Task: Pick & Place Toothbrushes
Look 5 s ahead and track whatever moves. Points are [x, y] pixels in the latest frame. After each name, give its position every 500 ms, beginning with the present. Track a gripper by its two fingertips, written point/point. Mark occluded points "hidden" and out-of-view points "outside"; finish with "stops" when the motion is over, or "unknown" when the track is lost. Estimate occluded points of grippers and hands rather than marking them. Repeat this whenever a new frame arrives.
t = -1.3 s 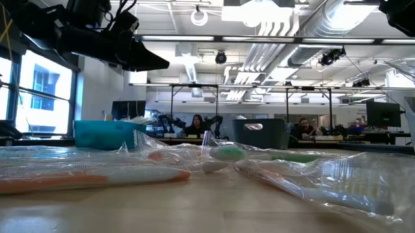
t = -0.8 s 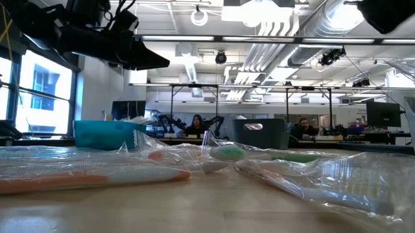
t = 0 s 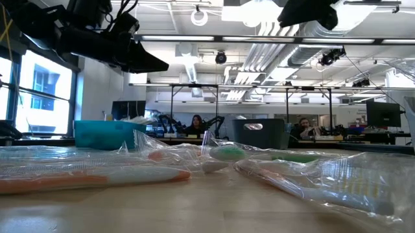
robot's left gripper: [168, 68]/[169, 67] [163, 83]/[163, 81] [163, 84]/[164, 80] [163, 84]/[164, 80] [163, 84]/[164, 80] [163, 84]/[164, 80] [167, 74]/[168, 67] [161, 71]/[162, 65] [146, 70]/[147, 65] [135, 70]/[136, 65] [136, 63]/[137, 56]
robot's right gripper: [278, 22]/[280, 27] [265, 32]/[265, 37] [267, 39]/[267, 39] [279, 29]/[279, 29] [276, 29]/[276, 29] [275, 33]/[275, 33] [278, 31]/[278, 31] [282, 30]/[282, 30] [285, 35]/[285, 35] stops

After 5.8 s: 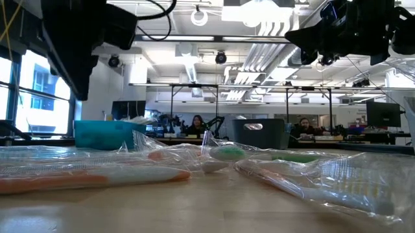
wrapped orange and white toothbrush: [49, 157] [49, 157] [49, 157] [49, 157] [49, 157] [49, 157] [49, 157] [48, 157] [63, 134] [104, 107] [150, 80]
robot's left gripper: [81, 98]/[82, 91] [33, 141]/[34, 143] [48, 156]/[48, 160] [83, 144]/[84, 148] [87, 127]/[89, 124] [76, 131]/[81, 126] [62, 163]/[67, 161] [56, 171]/[59, 171] [79, 141]/[80, 140] [136, 99]/[137, 98] [170, 69]/[171, 68]

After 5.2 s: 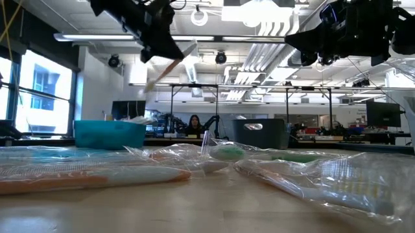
wrapped orange and white toothbrush: [169, 69] [185, 45] [188, 40] [189, 40] [189, 39] [189, 39] [190, 38] stops
robot's left gripper: [181, 61]/[182, 60] [195, 31]/[195, 30] [194, 31]/[194, 30] [194, 30]/[194, 29] [194, 30]/[194, 29] [194, 29]/[194, 28] [194, 29]/[194, 28] [199, 27]/[199, 26] [199, 28]/[199, 27] stops
robot's right gripper: [284, 39]/[284, 39] [280, 46]/[280, 46] [268, 48]/[268, 48] [241, 46]/[241, 46] [215, 39]/[215, 40] [192, 40]/[197, 48] [187, 32]/[192, 40] [187, 34]/[191, 39] [188, 36]/[189, 38] stops

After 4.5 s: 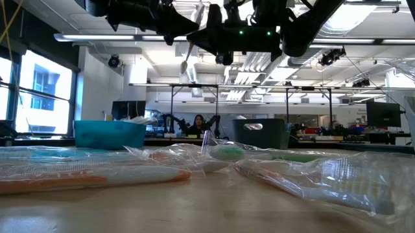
wrapped orange and white toothbrush: [193, 39] [193, 39] [193, 39] [196, 46] [208, 55] [227, 64] [248, 74] [251, 86] [250, 97] [248, 109] [252, 122]
robot's left gripper: [199, 29]/[199, 28] [199, 30]/[198, 28] [199, 32]/[198, 26] [196, 40]/[195, 35] [188, 48]/[188, 43] [154, 53]/[153, 48] [140, 48]/[137, 42] [140, 49]/[137, 43] stops
robot's right gripper: [189, 37]/[189, 38] [189, 38]/[189, 38] [189, 38]/[189, 38] [191, 47]/[192, 48] [205, 53]/[206, 53] [221, 62]/[221, 63] [250, 76]/[251, 76] [246, 90]/[246, 90] [243, 105]/[244, 106] [243, 106]/[246, 107] [249, 108]/[257, 110]

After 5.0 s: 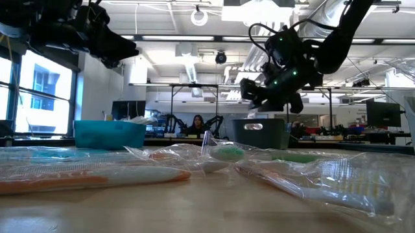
robot's left gripper: [139, 52]/[136, 46] [139, 54]/[136, 47] [139, 54]/[136, 48] [137, 58]/[135, 50] [136, 61]/[135, 52] [136, 62]/[134, 53] [136, 63]/[134, 54] [134, 66]/[133, 57] [134, 67]/[133, 58] [132, 71]/[131, 62] [132, 71]/[131, 62]
robot's right gripper: [249, 108]/[257, 110] [244, 89]/[251, 91] [224, 64]/[229, 68] [218, 52]/[222, 58] [213, 35]/[215, 42] [201, 21]/[202, 25] [188, 45]/[188, 48] [190, 83]/[188, 86] [212, 113]/[207, 114] [215, 133]/[210, 133] [223, 160]/[217, 157]

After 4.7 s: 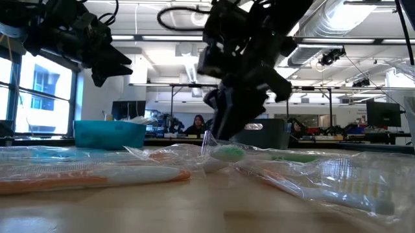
wrapped orange and white toothbrush: [193, 156] [194, 155] [196, 153] [199, 128] [220, 59] [248, 35] [265, 57] [263, 63] [258, 80] [256, 93] [255, 95]
robot's right gripper: [218, 141]/[212, 141] [224, 161]/[218, 158] [229, 162]/[228, 162] [237, 136]/[237, 136] [243, 59]/[243, 59] [271, 29]/[271, 29] [286, 65]/[286, 65] [269, 71]/[269, 71] [264, 92]/[264, 92] [263, 104]/[263, 104] [262, 103]/[262, 103]

